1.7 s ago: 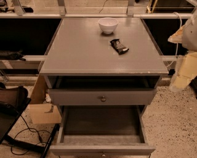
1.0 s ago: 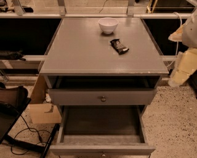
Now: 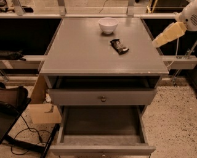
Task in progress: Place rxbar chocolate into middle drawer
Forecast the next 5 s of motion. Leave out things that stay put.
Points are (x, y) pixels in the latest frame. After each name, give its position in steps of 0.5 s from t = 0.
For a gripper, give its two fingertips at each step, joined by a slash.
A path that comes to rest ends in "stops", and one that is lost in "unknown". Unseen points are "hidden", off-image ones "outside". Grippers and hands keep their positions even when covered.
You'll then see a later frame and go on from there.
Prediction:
black rxbar chocolate bar: (119, 47) (119, 47) (119, 47) (119, 47) (119, 47) (119, 47) (119, 47) (121, 45) (124, 42) (128, 38) (138, 39)
robot gripper with yellow fingers: (154, 44)/(173, 14) (149, 38)/(168, 19) (139, 36)/(155, 22) (126, 38)/(141, 24) (115, 41)/(128, 27) (112, 46)/(125, 32) (112, 51)/(123, 38) (113, 52)/(124, 40) (119, 46)/(126, 38) (124, 41)/(128, 36) (136, 39)/(138, 36)

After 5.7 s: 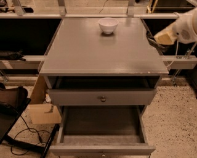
black rxbar chocolate bar: (157, 42) (161, 52) (165, 62) (163, 76) (152, 95) (139, 111) (127, 117) (123, 121) (124, 122) (123, 128) (124, 134)
robot gripper with yellow fingers: (156, 39)/(157, 37) (161, 51)/(161, 47) (166, 62)/(166, 58) (166, 76)/(165, 71) (154, 95)/(154, 91) (141, 112)/(141, 108) (130, 118)/(129, 115) (124, 121)/(123, 117) (125, 122)/(124, 119) (125, 122)/(124, 119) (123, 126)/(125, 114)

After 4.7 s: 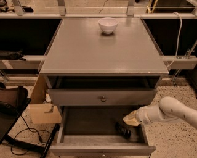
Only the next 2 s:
black rxbar chocolate bar: (123, 130) (124, 134) stops
robot gripper with yellow fingers: (125, 122)/(124, 118) (123, 128)/(126, 112) (123, 135)/(127, 108) (127, 141)/(127, 109) (137, 152)/(132, 112)

